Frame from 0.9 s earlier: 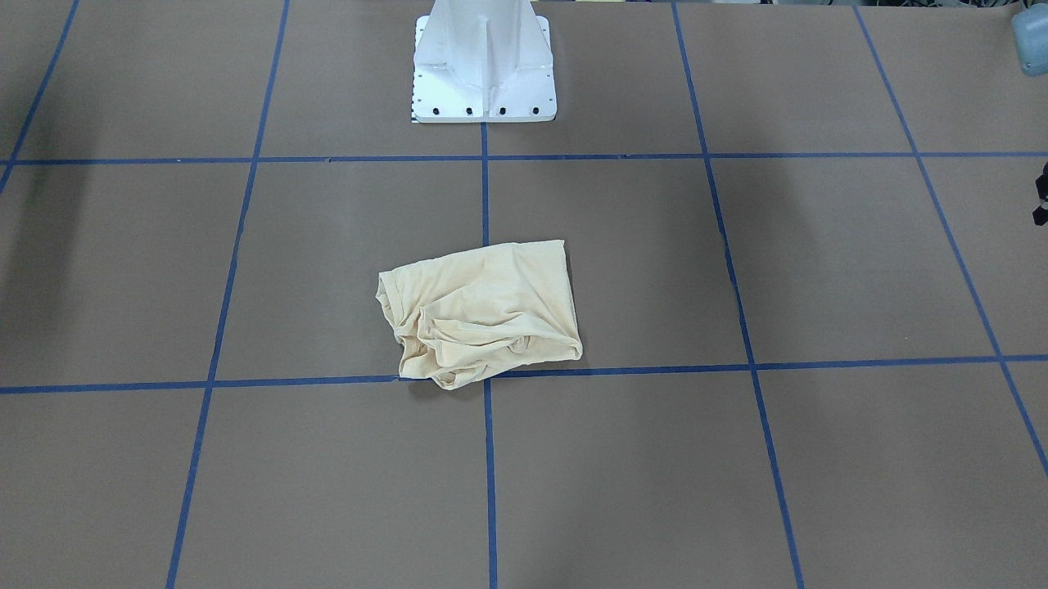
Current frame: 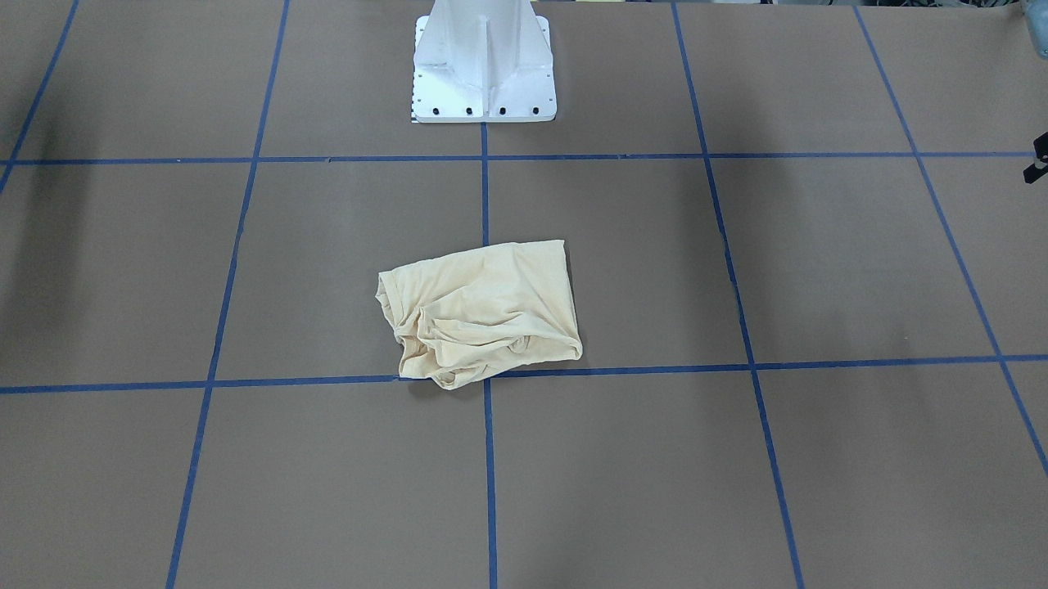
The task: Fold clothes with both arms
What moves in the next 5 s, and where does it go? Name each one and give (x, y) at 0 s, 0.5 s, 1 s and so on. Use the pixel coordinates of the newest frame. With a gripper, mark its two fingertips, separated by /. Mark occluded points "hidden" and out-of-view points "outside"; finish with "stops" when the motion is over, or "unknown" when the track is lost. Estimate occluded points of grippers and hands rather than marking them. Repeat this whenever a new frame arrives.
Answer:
robot's left gripper: outside/(1031, 181) outside/(1032, 181) outside/(1044, 180) outside outside stops

